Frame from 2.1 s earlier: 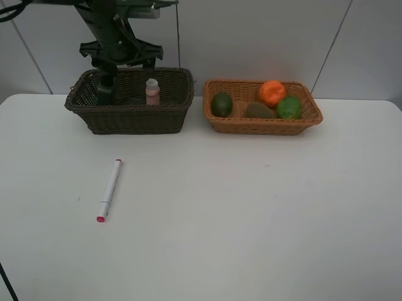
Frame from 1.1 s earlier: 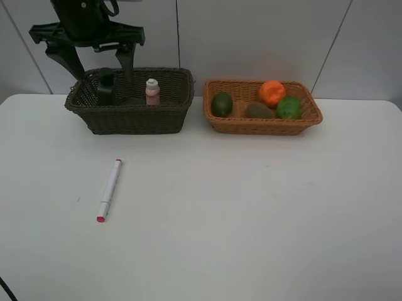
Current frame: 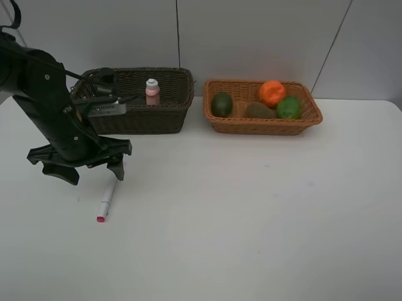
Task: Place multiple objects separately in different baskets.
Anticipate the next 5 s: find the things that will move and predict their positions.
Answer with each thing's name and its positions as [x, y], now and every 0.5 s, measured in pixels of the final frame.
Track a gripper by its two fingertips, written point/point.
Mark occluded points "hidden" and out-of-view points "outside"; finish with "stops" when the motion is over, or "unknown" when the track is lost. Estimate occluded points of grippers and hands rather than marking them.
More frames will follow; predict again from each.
white marker with red ends: [109, 190] [109, 190] [109, 190] [109, 190] [109, 190] [105, 190] [106, 190] [103, 178] [103, 119] [130, 70] [155, 71]
black robot gripper: [76, 184]/[121, 180] [80, 194]/[124, 191] [82, 195]/[125, 193] [83, 196]/[126, 193] [87, 199]/[124, 196] [99, 198]/[111, 197] [99, 198]/[111, 198] [96, 186]/[108, 185] [96, 126]/[109, 124] [124, 76]/[136, 74] [149, 75]/[160, 74]

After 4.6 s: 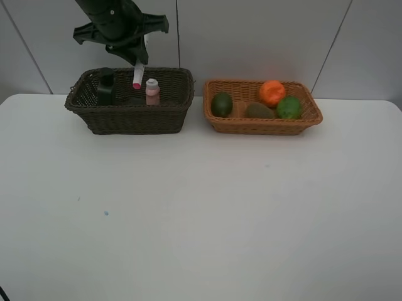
white marker with red ends: [141, 60] [161, 75] [169, 83] [172, 93] [173, 100] stops
pink bottle with white cap: [153, 99] [152, 99] [152, 99] [146, 99] [137, 101] [132, 104] stops
black robot gripper: [135, 65]/[146, 64] [155, 78]/[165, 78] [163, 85]/[173, 85] [155, 87]/[180, 87] [148, 87]/[184, 88] [146, 82]/[180, 82] [136, 64]/[174, 65] outside outside outside outside

